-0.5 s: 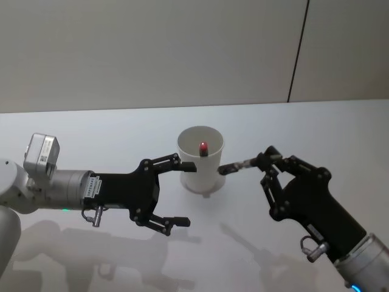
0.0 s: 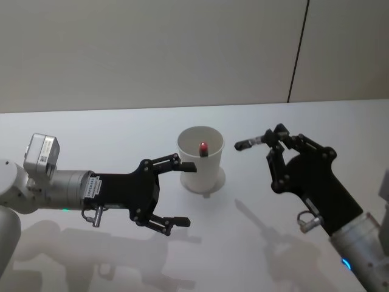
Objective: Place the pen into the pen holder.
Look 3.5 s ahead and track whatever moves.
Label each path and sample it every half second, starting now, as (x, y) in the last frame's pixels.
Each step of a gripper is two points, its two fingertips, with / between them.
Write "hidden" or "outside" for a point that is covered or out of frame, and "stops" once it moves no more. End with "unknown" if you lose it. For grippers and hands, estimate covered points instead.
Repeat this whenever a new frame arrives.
black pen: (262, 140) (249, 130) (236, 119) (219, 131) (199, 158) stops
red-capped pen: (204, 162) (204, 162) (204, 162) (200, 160) (195, 158) stops
robot's right gripper: (268, 134)/(275, 130) (254, 115)/(261, 112) (239, 108)/(245, 105) (224, 105)/(230, 102) (206, 106)/(226, 96) (195, 108)/(232, 89) (195, 105)/(234, 85) (196, 104)/(234, 84)

